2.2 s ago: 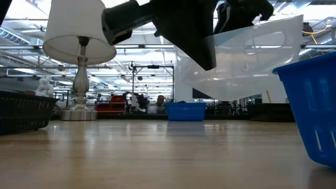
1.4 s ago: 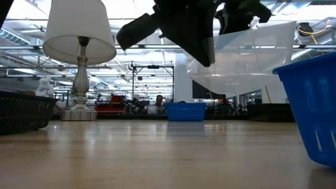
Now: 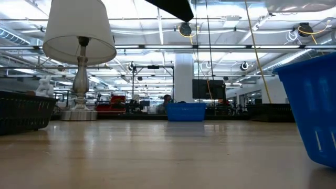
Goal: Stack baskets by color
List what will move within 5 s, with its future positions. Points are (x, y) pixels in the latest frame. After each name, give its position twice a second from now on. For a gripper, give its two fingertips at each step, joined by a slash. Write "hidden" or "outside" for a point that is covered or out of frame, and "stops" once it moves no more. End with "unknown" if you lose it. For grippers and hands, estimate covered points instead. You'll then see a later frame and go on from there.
robot's left gripper: (186, 7)/(190, 19) (185, 13)/(190, 23) (186, 25)/(192, 33) (186, 25)/(193, 33) (186, 25)/(193, 33) (186, 25)/(193, 33) (186, 25)/(193, 33) (186, 25)/(193, 33) (187, 25)/(193, 33) (216, 13)/(225, 16) outside

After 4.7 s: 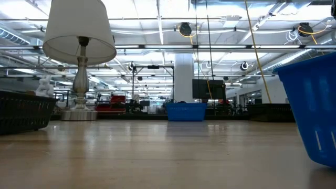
blue slotted basket: (324, 109) (324, 109) (324, 109) (323, 109) (295, 74) (255, 20) (240, 18) (229, 23) (221, 29) (219, 38) (212, 42)
robot's left gripper: outside outside outside outside (335, 71)/(334, 73) (207, 7)/(207, 7) (180, 6)/(180, 6) (180, 12)/(180, 12) (186, 12)/(182, 14) outside/(172, 2) outside
robot's right gripper: outside outside outside outside outside outside outside (265, 25)/(247, 30) (258, 34)/(256, 35) (245, 38)/(244, 38) (227, 43)/(227, 43)

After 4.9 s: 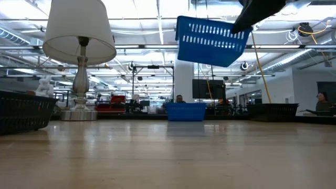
blue slotted basket: (213, 41) (210, 43) (207, 47) (203, 51) (200, 55) (198, 60) (195, 64) (193, 68) (189, 75) (187, 79) (186, 80)
robot's left gripper: outside (202, 8)/(207, 12) (204, 29)/(207, 31) (204, 31)/(204, 32) (202, 39)/(202, 39) (196, 58)/(196, 58) (197, 50)/(197, 50) (191, 64)/(191, 64) (186, 72)/(186, 72) (184, 76)/(184, 77) (182, 76)/(182, 77)
robot's right gripper: (230, 41)/(230, 41) (226, 45)/(225, 45) (223, 43)/(223, 43) (223, 41)/(222, 40) outside outside outside outside stops

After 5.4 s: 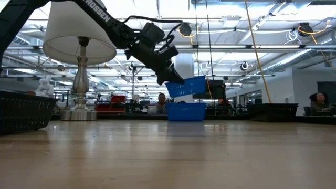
blue slotted basket: (186, 87) (185, 92) (183, 95) (181, 99) (180, 99) (180, 102) (181, 108) stops
robot's left gripper: (184, 83)/(184, 83) (183, 87)/(183, 87) (183, 91)/(183, 91) (180, 94)/(180, 95) (179, 95)/(179, 95) (178, 95)/(179, 95) (178, 93)/(179, 96) (177, 88)/(179, 90) (171, 76)/(172, 76) (128, 54)/(121, 50) (66, 75)/(52, 73)

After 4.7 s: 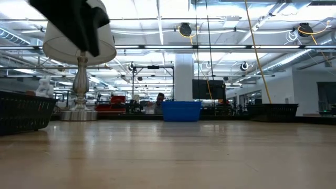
black slotted basket: (19, 112) (19, 112) (19, 112) (17, 112) (28, 112) (70, 109) (113, 106) (116, 109) (114, 113) (118, 111) (145, 87)
robot's left gripper: (100, 57)/(90, 53) (39, 84)/(23, 82) outside outside outside (77, 100)/(76, 99) (137, 99)/(137, 99) (120, 102)/(119, 102) (101, 106)/(97, 109) (113, 105)/(113, 106) (158, 47)/(158, 47)
robot's right gripper: outside outside outside outside outside outside outside (228, 11)/(225, 10) (229, 8)/(225, 8) (227, 4)/(223, 5) (203, 18)/(203, 18)

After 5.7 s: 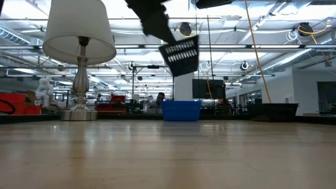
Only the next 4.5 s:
black slotted basket: (181, 56) (188, 52) (195, 50) (196, 51) (198, 52) (198, 54) (199, 52) (202, 50) (205, 50) (226, 58)
robot's left gripper: (175, 45)/(175, 45) (190, 42)/(190, 42) (191, 39)/(191, 40) (196, 34)/(196, 34) (200, 30)/(201, 33) (191, 47)/(193, 51) (193, 49)/(193, 49) (195, 46)/(196, 46) (199, 41)/(199, 42) (189, 18)/(193, 22)
robot's right gripper: (196, 15)/(198, 15) (203, 38)/(204, 36) (202, 43)/(202, 41) (204, 45)/(204, 45) (206, 48)/(206, 47) (205, 48)/(205, 48) (205, 49)/(205, 48) (205, 48)/(204, 46) (207, 52)/(207, 52) (229, 54)/(229, 54)

